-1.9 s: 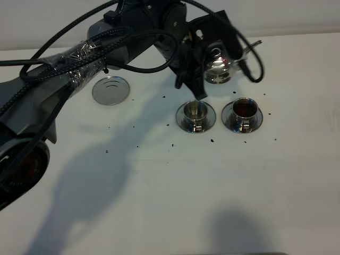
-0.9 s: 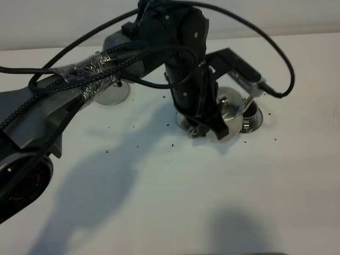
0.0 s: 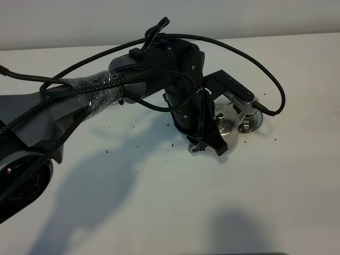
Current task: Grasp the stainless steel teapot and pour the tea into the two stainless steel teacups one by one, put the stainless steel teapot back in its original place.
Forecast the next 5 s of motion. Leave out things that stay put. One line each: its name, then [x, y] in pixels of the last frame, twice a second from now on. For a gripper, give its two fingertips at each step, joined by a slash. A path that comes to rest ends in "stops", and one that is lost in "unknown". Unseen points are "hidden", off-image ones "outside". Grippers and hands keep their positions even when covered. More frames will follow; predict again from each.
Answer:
stainless steel teapot: [220, 129] [217, 119] [214, 109] [216, 113] [220, 124] [218, 127] [197, 97] [164, 80] [154, 80] [153, 75] [160, 72]
black robot gripper: [193, 142]/[199, 147] [188, 133]/[193, 138] [183, 124]/[188, 129] [185, 128]/[191, 133] [191, 138]/[197, 143] [189, 139]/[195, 144] [164, 105]/[168, 110] [135, 80]/[136, 87] [130, 74]/[128, 81] [134, 62]/[131, 68] [146, 54]/[142, 59]

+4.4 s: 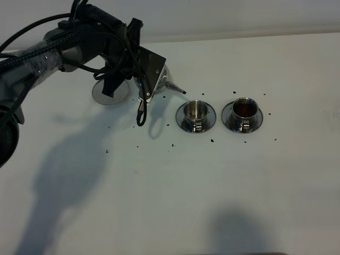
stainless steel teapot: [152, 75] [159, 72] [168, 68] [171, 67] [173, 66] [178, 64] [180, 65] [180, 64] [183, 61] [187, 62] [187, 63]
black robot gripper: [133, 63]/[130, 69] [145, 55]/[141, 60] [158, 48]/[153, 52] [164, 46]/[159, 50] [167, 45]/[162, 48] [173, 42]/[168, 46] [176, 42]/[171, 45] [176, 42]/[171, 45] [179, 39]/[174, 42] [183, 39]/[178, 42] [183, 41]/[177, 44]

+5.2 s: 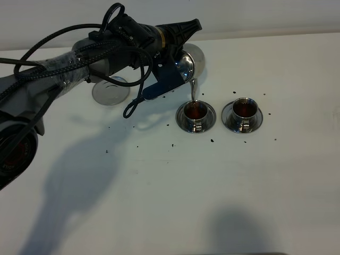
stainless steel teapot: [186, 64] [184, 70] [181, 74] [177, 72] [166, 81] [156, 98] [148, 97] [152, 100] [154, 105] [151, 99] [147, 91]
black robot gripper: [182, 42]/[176, 45] [179, 47]/[173, 50] [174, 52]/[169, 55] [168, 50]/[163, 54] [148, 65]/[144, 70] [129, 93]/[128, 99] [118, 101]/[120, 107] [119, 107]/[123, 112] [122, 112]/[126, 118] [119, 108]/[123, 113] [115, 101]/[120, 106]

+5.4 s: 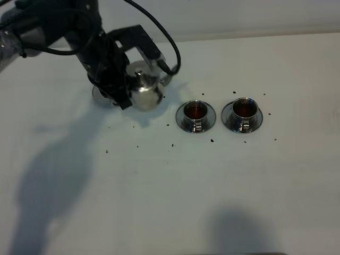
stainless steel teapot: [144, 86] [122, 76] [100, 66] [103, 72] [107, 77] stops
black robot gripper: [113, 96]/[117, 101] [100, 92]/[105, 95] [87, 88]/[93, 89] [90, 93]/[97, 94] [95, 97]/[102, 98] [95, 100]/[106, 101] [92, 102]/[110, 103] [77, 109]/[99, 110] [53, 153]/[76, 154] [33, 203]/[57, 205] outside

